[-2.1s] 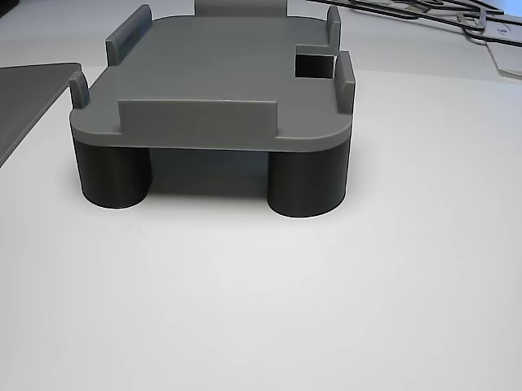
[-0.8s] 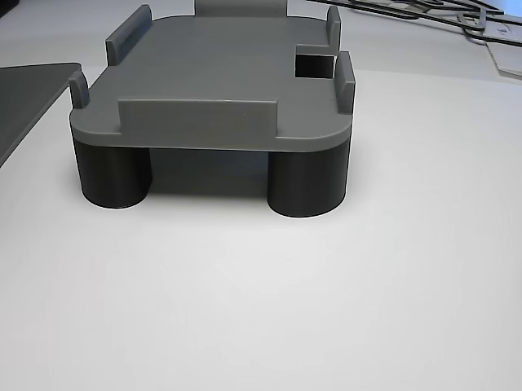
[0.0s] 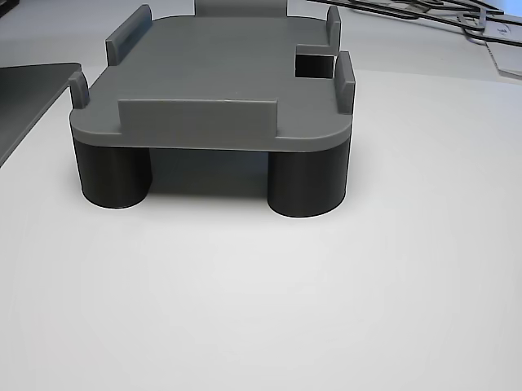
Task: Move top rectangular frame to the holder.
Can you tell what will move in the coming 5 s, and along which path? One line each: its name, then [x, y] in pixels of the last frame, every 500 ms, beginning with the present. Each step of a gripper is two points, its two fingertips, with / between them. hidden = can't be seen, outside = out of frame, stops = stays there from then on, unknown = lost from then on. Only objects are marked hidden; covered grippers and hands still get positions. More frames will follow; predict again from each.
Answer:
black rectangular frame with tan adhesive backing: hidden hidden hidden hidden hidden hidden [0, 29] [30, 20] [67, 7] [108, 3] [154, 9]

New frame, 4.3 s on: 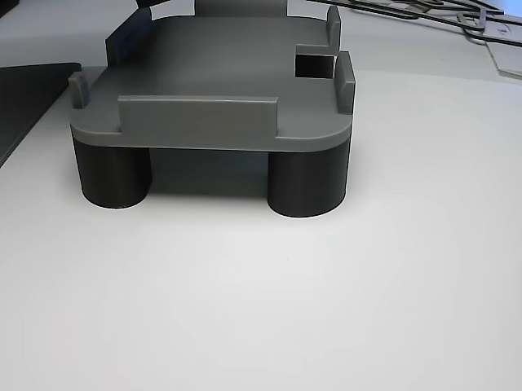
black rectangular frame with tan adhesive backing: [90, 0] [136, 7] [182, 13] [228, 20] [225, 28] [222, 36] [223, 37] [224, 37] [225, 42] [224, 51] [223, 60]
black robot gripper: outside outside outside [102, 54]/[120, 50] [98, 60]/[117, 56] [95, 66]/[114, 62] [95, 68]/[116, 62] [96, 68]/[119, 62] outside outside outside

